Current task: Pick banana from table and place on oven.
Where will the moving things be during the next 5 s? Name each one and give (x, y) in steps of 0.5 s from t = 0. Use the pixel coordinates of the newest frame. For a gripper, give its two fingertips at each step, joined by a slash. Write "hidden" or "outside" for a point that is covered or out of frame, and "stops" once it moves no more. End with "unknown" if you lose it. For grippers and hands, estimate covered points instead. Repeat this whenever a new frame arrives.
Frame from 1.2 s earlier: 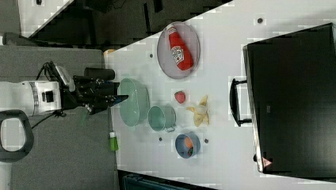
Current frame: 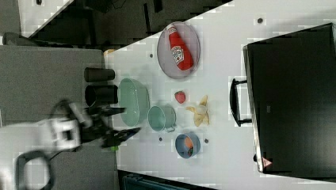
peeled yellow toy banana: (200, 112) (200, 112) (201, 113) (203, 116) (202, 111) (200, 104) (196, 100) (195, 100) stops
black robot gripper: (125, 110)/(140, 129) (158, 105)/(172, 121) (182, 106)/(194, 119) (194, 116)/(202, 125) (193, 113)/(198, 119) (180, 111)/(183, 115) (169, 114)/(173, 119) (188, 115)/(194, 121) (207, 116)/(215, 123) (241, 125)/(249, 135) (276, 132)/(278, 144)

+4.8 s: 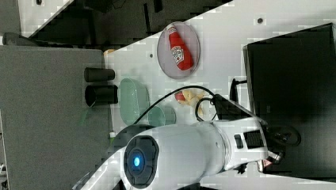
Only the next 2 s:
black robot gripper: (278, 140)/(282, 153) (274, 121)/(272, 131) (219, 114)/(223, 126) (144, 111)/(158, 128) (105, 109)/(125, 130)

